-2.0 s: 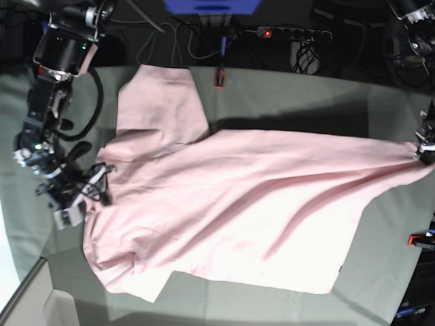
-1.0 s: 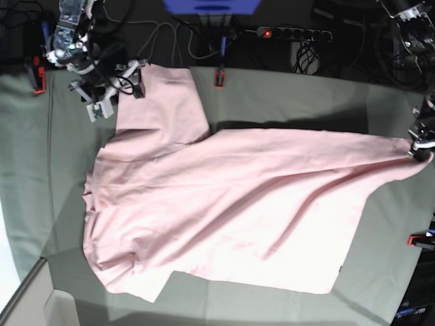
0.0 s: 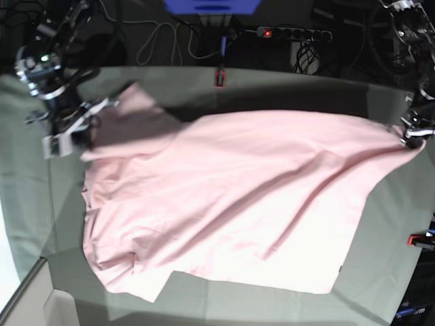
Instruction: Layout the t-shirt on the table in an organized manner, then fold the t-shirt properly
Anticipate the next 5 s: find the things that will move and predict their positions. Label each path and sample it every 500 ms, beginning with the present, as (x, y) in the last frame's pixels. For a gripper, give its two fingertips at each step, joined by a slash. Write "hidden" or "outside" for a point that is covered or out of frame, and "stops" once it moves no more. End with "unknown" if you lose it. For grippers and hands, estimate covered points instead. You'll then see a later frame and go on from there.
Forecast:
pink t-shirt: (226, 192) (217, 214) (200, 234) (180, 280) (146, 297) (169, 267) (191, 236) (214, 208) (209, 236) (170, 277) (189, 285)
robot's left gripper: (412, 143)/(411, 144) (403, 182)/(402, 183) (354, 291)/(353, 292) outside outside (378, 302)/(377, 303) (367, 177)/(366, 178) (390, 140)/(389, 141) (380, 255)/(378, 256) outside outside
robot's right gripper: (88, 144)/(86, 144) (46, 171)/(45, 171) (40, 279)/(39, 279) outside outside (44, 292)/(43, 292) (76, 177)/(75, 177) (56, 120)/(54, 120) (39, 234)/(38, 234) outside (55, 287)/(54, 288)

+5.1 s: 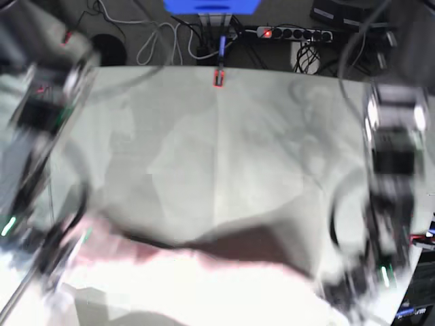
pink t-shirt: (196, 285) (201, 231) (210, 207) (209, 190) (209, 179) (209, 177) stops
robot's left gripper: (321, 305)/(319, 305) (376, 194)/(374, 195) (383, 158)/(382, 159) (388, 131)/(387, 131) (380, 113)/(378, 113) (375, 104)/(374, 105) (382, 98)/(368, 103) (394, 100)/(379, 107) (386, 103)/(375, 109) (381, 106)/(381, 106) (381, 106)/(381, 106)
robot's right gripper: (70, 262)/(69, 262) (70, 154)/(69, 154) (53, 112)/(52, 113) (30, 100)/(29, 100) (36, 83)/(35, 83) (40, 86)/(39, 86) (60, 74)/(38, 83) (55, 79)/(33, 87) (60, 81)/(38, 88) (78, 66)/(57, 72) (85, 70)/(65, 74)

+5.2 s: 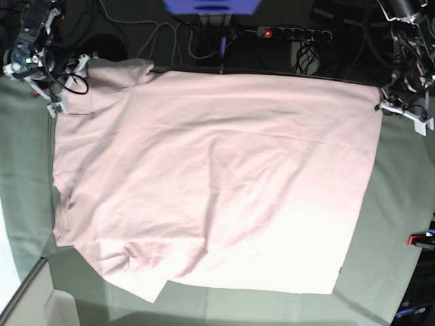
pink t-shirt: (209, 174) (206, 176) (205, 178) (205, 178) (205, 178) (205, 177) (207, 175) (208, 173) (205, 186) (203, 200) (203, 205)
robot's left gripper: (381, 107)/(381, 107) (382, 111)/(382, 111) (402, 108)/(402, 108) (391, 93)/(376, 101) (377, 96)/(363, 103) (366, 95)/(365, 95) (369, 93)/(368, 93) (393, 99)/(392, 99) (397, 136)/(396, 136) (387, 168)/(387, 168) (379, 181)/(378, 181)
robot's right gripper: (82, 71)/(66, 75) (54, 93)/(53, 93) (54, 85)/(53, 85) (62, 86)/(61, 86) (62, 86)/(61, 86) (62, 86)/(61, 87) (62, 86)/(61, 87) (62, 83)/(60, 83) (59, 108)/(58, 109) (65, 137)/(64, 138) (67, 161)/(66, 161)

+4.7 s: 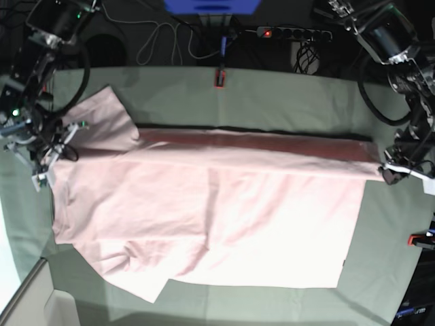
robot's left gripper: (389, 180)/(388, 180) (381, 194)/(381, 194) (376, 186)/(376, 186) (388, 182)/(371, 194) (381, 147)/(361, 160) (366, 152)/(365, 153) (368, 152)/(367, 152) (369, 152)/(369, 152) (369, 151)/(368, 152) (369, 148)/(368, 148) (370, 146)/(369, 147)
robot's right gripper: (62, 151)/(61, 151) (71, 173)/(70, 174) (75, 175)/(74, 176) (73, 178)/(52, 182) (57, 147)/(35, 148) (51, 137)/(29, 137) (58, 130)/(36, 129) (84, 122)/(63, 120) (74, 123)/(73, 123) (67, 152)/(66, 152) (77, 177)/(76, 177)

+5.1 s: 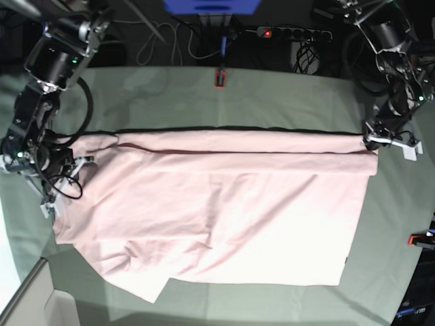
pink t-shirt: (206, 206) (206, 206) (206, 206) (206, 206) (206, 205) (209, 206) (210, 195) (208, 177) (206, 168) (205, 163) (205, 162)
robot's left gripper: (370, 145)/(369, 146) (370, 146)/(369, 147) (370, 146)/(369, 146) (369, 145)/(369, 146) (377, 148)/(377, 148) (401, 174)/(400, 175) (398, 146)/(397, 146) (391, 115)/(390, 115) (387, 104)/(386, 105) (385, 97)/(385, 97) (391, 93)/(378, 101)
robot's right gripper: (76, 174)/(72, 175) (56, 161)/(40, 161) (61, 140)/(46, 139) (58, 134)/(56, 134) (33, 147)/(32, 147) (25, 181)/(24, 181) (35, 123)/(33, 123) (42, 84)/(40, 85) (34, 79)/(32, 79) (39, 79)/(37, 79) (37, 75)/(20, 77)

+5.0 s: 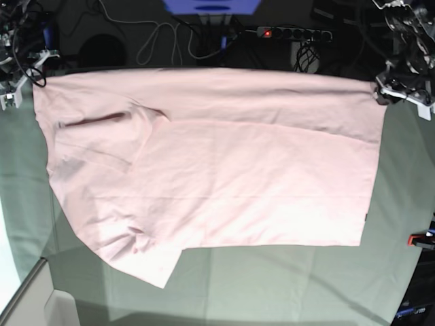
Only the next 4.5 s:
robot's left gripper: (391, 93)/(378, 101) (416, 116)/(394, 127) (422, 159)/(400, 173) (421, 161)/(399, 175) (419, 175)/(398, 190) (364, 205)/(339, 213) (383, 199)/(360, 211) (377, 196)/(352, 204) (365, 197)/(350, 202) (359, 201)/(357, 201)
robot's right gripper: (37, 75)/(20, 77) outside (68, 214)/(52, 216) (81, 221)/(65, 218) (71, 204)/(55, 200) (72, 200)/(58, 197) (71, 200)/(58, 197) (71, 200)/(58, 197) (71, 200)/(58, 197) (68, 201)/(61, 199)

